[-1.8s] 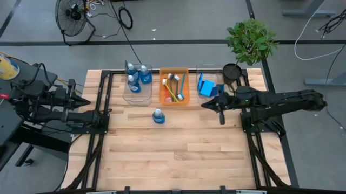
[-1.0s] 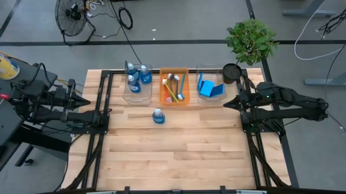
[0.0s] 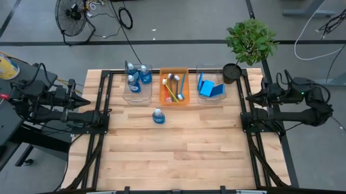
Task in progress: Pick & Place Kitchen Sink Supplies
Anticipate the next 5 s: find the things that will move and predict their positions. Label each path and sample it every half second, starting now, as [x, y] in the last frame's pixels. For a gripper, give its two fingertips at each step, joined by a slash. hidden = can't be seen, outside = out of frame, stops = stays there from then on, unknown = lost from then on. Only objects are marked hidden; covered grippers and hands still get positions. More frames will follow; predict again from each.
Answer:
robot's left gripper: [91, 103]/[91, 104] [91, 103]/[91, 104] [91, 103]/[91, 104] [91, 103]/[91, 104] [91, 103]/[91, 104] [91, 103]/[91, 104] [91, 102]/[91, 103] [97, 99]/[96, 105] [114, 93]/[113, 107] [125, 94]/[124, 109] [138, 95]/[138, 110]
robot's right gripper: [244, 99]/[244, 99] [252, 101]/[252, 101] [255, 102]/[254, 101] stops

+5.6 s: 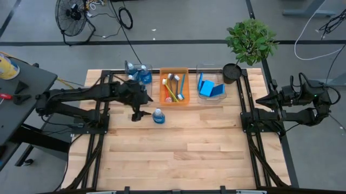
blue dish soap bottle: [158, 116] [158, 116] [158, 116] [159, 116] [158, 114] [155, 110] [151, 102] [145, 91] [141, 90] [142, 93] [143, 94]
robot's left gripper: [153, 101]/[151, 114] [160, 106]/[158, 118] [161, 108]/[159, 119] [161, 108]/[160, 115] [162, 108]/[161, 113] [157, 103]/[157, 108] [150, 93]/[150, 98] [145, 81]/[146, 86] [139, 80]/[141, 85] [142, 86]/[143, 91] [143, 88]/[144, 92]

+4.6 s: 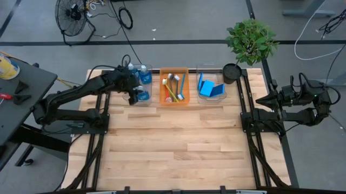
robot's left gripper: [142, 86]/[144, 91] [144, 88]/[145, 93] [143, 87]/[145, 93] [140, 83]/[143, 94] [138, 86]/[141, 98] [140, 107]/[139, 116] [136, 113]/[135, 117] [127, 114]/[127, 115] [119, 114]/[119, 115] [127, 117]/[127, 117] [135, 120]/[135, 120]

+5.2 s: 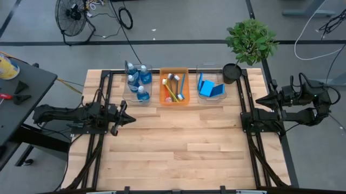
robot's right gripper: [255, 102]/[254, 101] [255, 102]/[254, 101] [255, 102]/[254, 101] [255, 102]/[254, 101] [255, 102]/[254, 101] [255, 102]/[254, 101] [255, 102]/[254, 101] [255, 102]/[254, 101] [255, 102]/[254, 101] [255, 102]/[254, 101] [246, 103]/[246, 102]

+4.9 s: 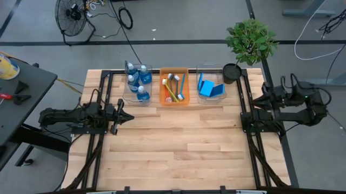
robot's right gripper: [249, 103]/[249, 102] [233, 103]/[233, 102] [223, 106]/[223, 105] [218, 109]/[218, 108] [218, 111]/[218, 110] stops

